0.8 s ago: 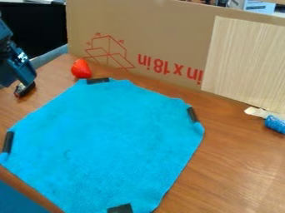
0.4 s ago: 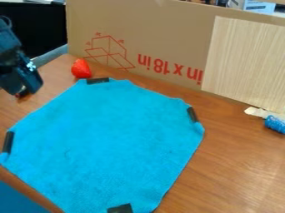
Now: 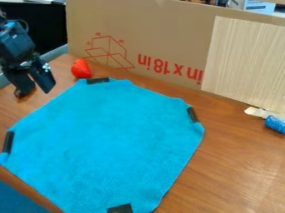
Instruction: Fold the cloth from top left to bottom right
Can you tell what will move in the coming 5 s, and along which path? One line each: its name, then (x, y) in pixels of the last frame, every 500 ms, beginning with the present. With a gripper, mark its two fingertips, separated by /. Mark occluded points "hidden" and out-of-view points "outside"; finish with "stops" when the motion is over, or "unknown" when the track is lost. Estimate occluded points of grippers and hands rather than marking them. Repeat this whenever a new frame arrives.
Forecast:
black robot gripper: (26, 93)/(47, 92) (47, 84)/(68, 84) (66, 76)/(86, 76) (82, 74)/(99, 79) (94, 73)/(108, 81) (97, 72)/(110, 80) (98, 78)/(111, 86) (101, 81)/(109, 87) (102, 83)/(106, 86) (100, 86)/(104, 89) (99, 89)/(102, 93)

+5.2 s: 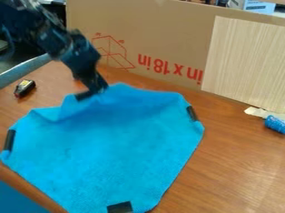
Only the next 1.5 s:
blue cloth: (106, 145) (107, 157) (110, 163) (109, 165)
black robot gripper: (98, 90)/(102, 94) (113, 135)/(115, 141) (126, 166)/(129, 176) (124, 174)/(123, 197)

